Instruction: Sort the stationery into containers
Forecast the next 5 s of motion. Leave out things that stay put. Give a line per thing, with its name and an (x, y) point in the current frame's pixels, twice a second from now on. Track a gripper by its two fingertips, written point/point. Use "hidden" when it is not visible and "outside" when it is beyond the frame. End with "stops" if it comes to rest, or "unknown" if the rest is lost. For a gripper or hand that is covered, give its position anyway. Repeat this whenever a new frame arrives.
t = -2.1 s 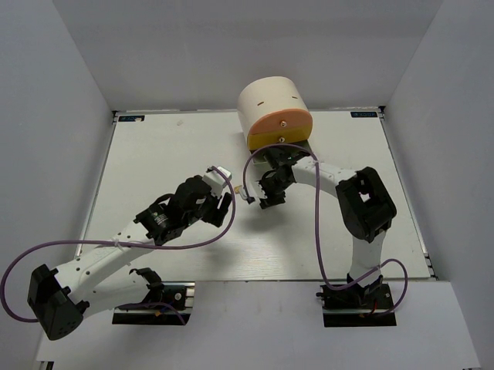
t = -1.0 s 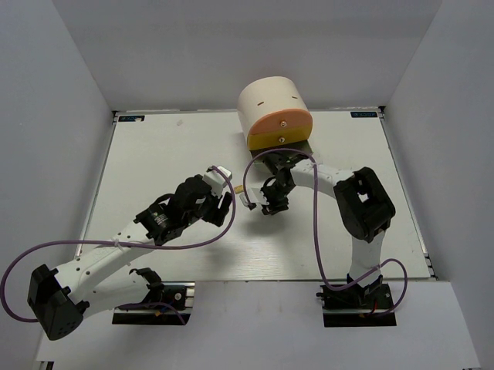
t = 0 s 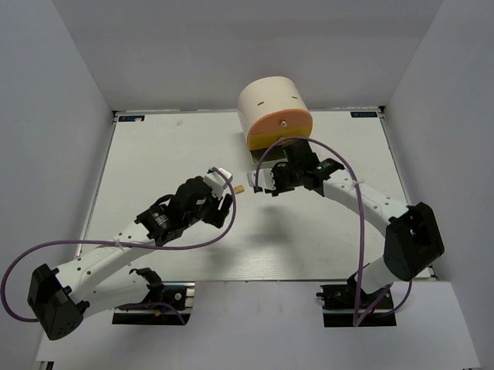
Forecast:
robot's left gripper: (210, 199)/(228, 211) (211, 199)/(229, 211) (211, 200)/(229, 211) (211, 200)/(229, 212) (214, 203)/(231, 215) (231, 204)/(242, 213) (239, 193)/(251, 203) (232, 180)/(244, 189) (235, 180)/(243, 186) (233, 186)/(243, 194) (235, 189)/(239, 193)
robot's right gripper: (270, 184)/(269, 180) (274, 163)/(274, 160) (273, 155)/(273, 152) (272, 151)/(273, 143) (274, 150)/(276, 143) (267, 181)/(273, 164) (283, 191)/(283, 191) (284, 191)/(290, 181) stops

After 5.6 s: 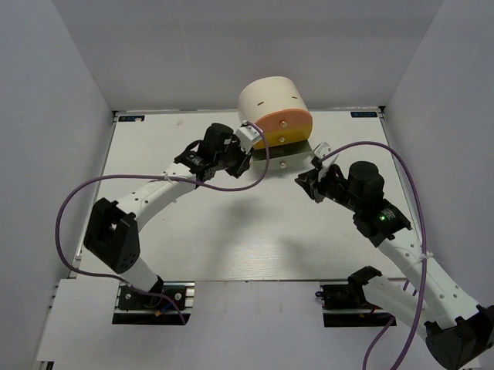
robot's left gripper: (244, 162)/(249, 166) (253, 152)/(257, 156) (259, 149)/(263, 153) (259, 146)/(269, 155) (255, 150)/(255, 150) (210, 191)/(231, 206) (206, 188)/(227, 203) stops
robot's right gripper: (295, 178)/(297, 176) (297, 176)/(299, 173) (297, 175)/(299, 172) (297, 176)/(300, 173) (298, 174)/(298, 174) (282, 174)/(282, 174) (282, 171)/(282, 171) (280, 158)/(280, 158) (279, 152)/(279, 152) stops

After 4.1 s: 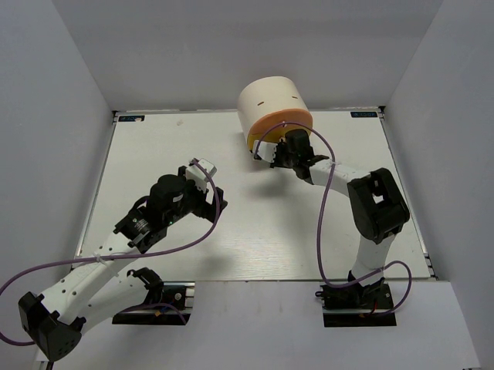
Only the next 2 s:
robot's right gripper: (279, 152)/(279, 152) (279, 148)/(279, 148) (280, 149)/(280, 149) (285, 151)/(288, 143) (297, 173)/(318, 155)

